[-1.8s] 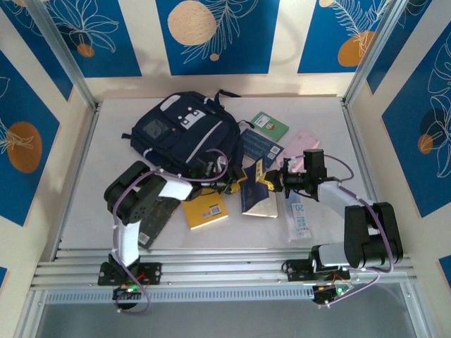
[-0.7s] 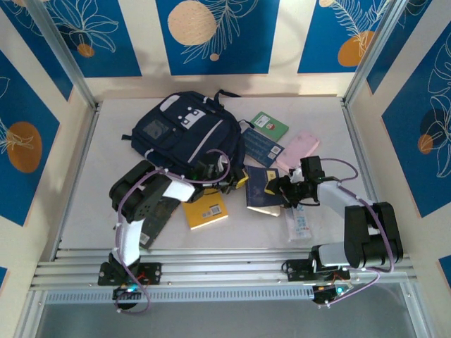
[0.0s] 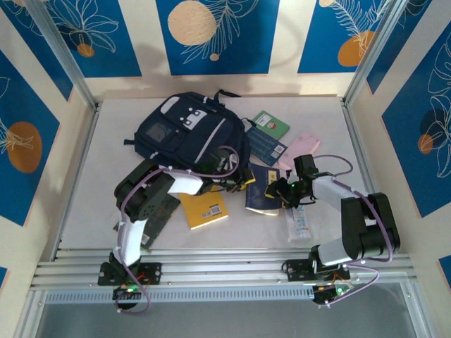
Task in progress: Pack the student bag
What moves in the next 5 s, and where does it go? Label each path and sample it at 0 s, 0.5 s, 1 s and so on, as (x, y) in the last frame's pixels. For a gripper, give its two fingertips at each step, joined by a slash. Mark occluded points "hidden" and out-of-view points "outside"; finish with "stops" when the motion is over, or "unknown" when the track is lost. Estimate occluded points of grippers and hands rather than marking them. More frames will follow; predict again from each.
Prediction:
navy book with yellow label: (264, 187) (264, 185) (246, 152) (221, 123) (219, 117) (219, 119) (239, 126) (278, 140) (274, 155) (272, 162) (260, 156)
robot's left gripper: (253, 183)/(256, 180) (252, 177)/(252, 177) (238, 147)/(239, 146) (208, 121)/(208, 120) (206, 114)/(207, 113) (203, 119)/(204, 118) (204, 129)/(210, 122) (209, 139)/(224, 137) (210, 130)/(222, 129) (221, 136)/(221, 136) (207, 117)/(207, 117)
robot's right gripper: (267, 195)/(274, 201) (266, 178)/(282, 186) (267, 154)/(282, 161) (234, 139)/(239, 154) (223, 133)/(225, 147) (230, 125)/(230, 131) (240, 131)/(240, 132) (288, 149)/(290, 150) (282, 164)/(284, 165) (282, 166)/(284, 166) (276, 167)/(278, 168)

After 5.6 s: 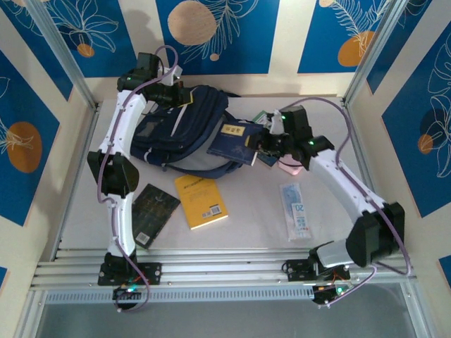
navy backpack: (187, 133) (191, 131) (185, 128) (177, 129) (171, 131) (167, 131) stops
navy book with yellow label: (236, 143) (202, 135) hidden hidden hidden hidden hidden hidden hidden hidden hidden
yellow book: (202, 199) (202, 199) (202, 199) (202, 199) (202, 199) (202, 199) (202, 198) (203, 197) (208, 195) stops
robot's left gripper: (192, 100)/(192, 100) (195, 97)/(195, 97) (185, 92)/(185, 92) (169, 89)/(169, 89) (170, 98)/(177, 92) (167, 152)/(177, 142) (180, 207)/(192, 197) (187, 205)/(199, 198) (191, 205)/(202, 199) (200, 197)/(209, 192) (201, 197)/(212, 189)
robot's right gripper: (247, 143)/(248, 144) (213, 134)/(215, 135) (187, 127)/(201, 133) (210, 127)/(227, 129) (217, 170)/(234, 169) (208, 191)/(226, 187) (214, 190)/(230, 192) (214, 194)/(228, 197) stops

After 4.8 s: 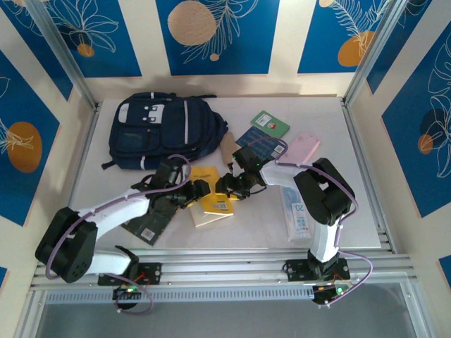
yellow book: (209, 194) (209, 192) (209, 192) (210, 192) (210, 188) (212, 182) (218, 180) (227, 174) (226, 171) stops
robot's left gripper: (199, 199)/(211, 192) (208, 190)/(218, 183) (206, 190)/(217, 183) (205, 191)/(215, 185) (207, 196)/(208, 196) (211, 188)/(212, 187) (213, 188)/(213, 188) (200, 193)/(213, 185) (206, 179)/(215, 169) (204, 167)/(208, 160) (200, 171)/(208, 159)
robot's right gripper: (216, 194)/(227, 197) (217, 193)/(227, 196) (217, 193)/(227, 197) (217, 193)/(227, 197) (223, 192)/(233, 196) (223, 180)/(230, 191) (220, 182)/(222, 185) (233, 172)/(234, 174) (232, 171)/(233, 173) (232, 169)/(232, 170) (227, 171)/(228, 172)

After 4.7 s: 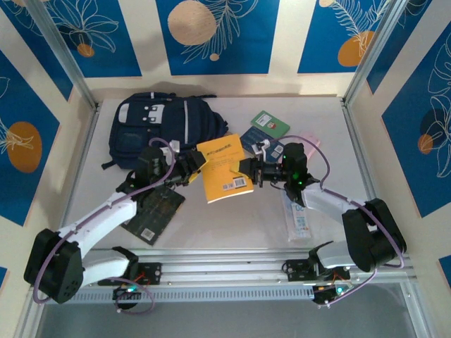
yellow book: (225, 168) (223, 170) (223, 171) (223, 169) (218, 163) (206, 154) (205, 149) (214, 149) (231, 152) (248, 156) (256, 158)
robot's left gripper: (200, 169)/(207, 158) (201, 169)/(208, 157) (201, 162)/(204, 155) (204, 160)/(207, 156) (199, 156)/(199, 155) (186, 148)/(186, 147) (185, 145)/(185, 144) (186, 145)/(186, 144) (184, 137)/(199, 125) (182, 119)/(197, 113) (190, 123)/(200, 118)
robot's right gripper: (231, 169)/(231, 171) (227, 171)/(227, 172) (229, 174)/(229, 175) (230, 171)/(231, 173) (231, 162)/(236, 174) (229, 163)/(233, 177) (218, 151)/(220, 160) (220, 153)/(220, 155) (252, 159)/(254, 161) (259, 164)/(262, 165) (267, 164)/(270, 165)

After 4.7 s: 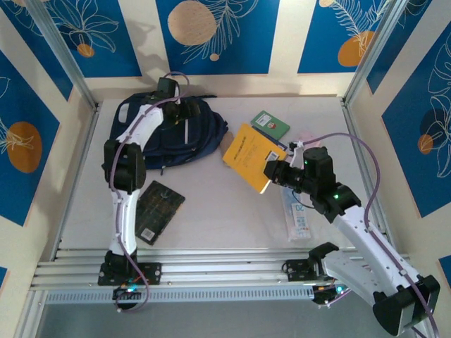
navy backpack: (167, 131) (168, 131) (170, 131) (178, 128) (188, 129) (196, 130) (206, 129) (204, 128) (197, 127) (186, 136) (186, 139)
yellow book: (254, 158) (256, 159) (259, 159) (258, 156) (245, 151) (227, 146) (205, 141) (199, 139) (194, 137) hidden hidden
tan oblong case: (228, 149) (229, 149) (229, 149) hidden hidden hidden hidden hidden (242, 151) (236, 152) (236, 152)
robot's left gripper: (183, 119)/(197, 113) (195, 121)/(200, 119) (197, 120)/(197, 120) (185, 98)/(185, 98) (190, 98)/(190, 98) (195, 98)/(195, 98) (200, 92)/(200, 92) (199, 90)/(199, 90) (186, 91)/(186, 91) (190, 101)/(192, 101) (178, 120)/(188, 116)
robot's right gripper: (264, 165)/(266, 166) (267, 167)/(269, 168) (267, 167)/(269, 168) (269, 163)/(271, 165) (258, 156)/(259, 157) (239, 147)/(240, 148) (210, 140)/(212, 141) (197, 129)/(210, 139) (217, 125)/(237, 133) (232, 141)/(253, 146) (220, 161)/(240, 160)

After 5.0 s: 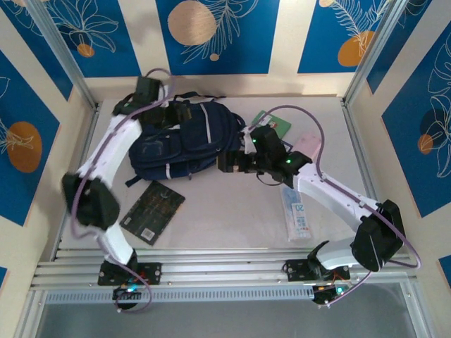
black book: (152, 213) (153, 212) (153, 212) (155, 213) (167, 213) (191, 210) (215, 207) (224, 207) stops
robot's left gripper: (176, 121)/(187, 117) (132, 212)/(150, 191) (131, 234)/(143, 213) (133, 234)/(143, 216) (139, 230)/(152, 215) (172, 209)/(190, 202) (194, 206)/(212, 201) stops
robot's right gripper: (220, 162)/(239, 161) (176, 195)/(192, 189) (168, 193)/(182, 190) (171, 198)/(181, 195) (188, 216)/(198, 213) (215, 227)/(230, 222) (225, 200)/(240, 202) (237, 193)/(253, 196) (236, 194)/(249, 197) (235, 197)/(246, 199) (240, 204)/(246, 208)

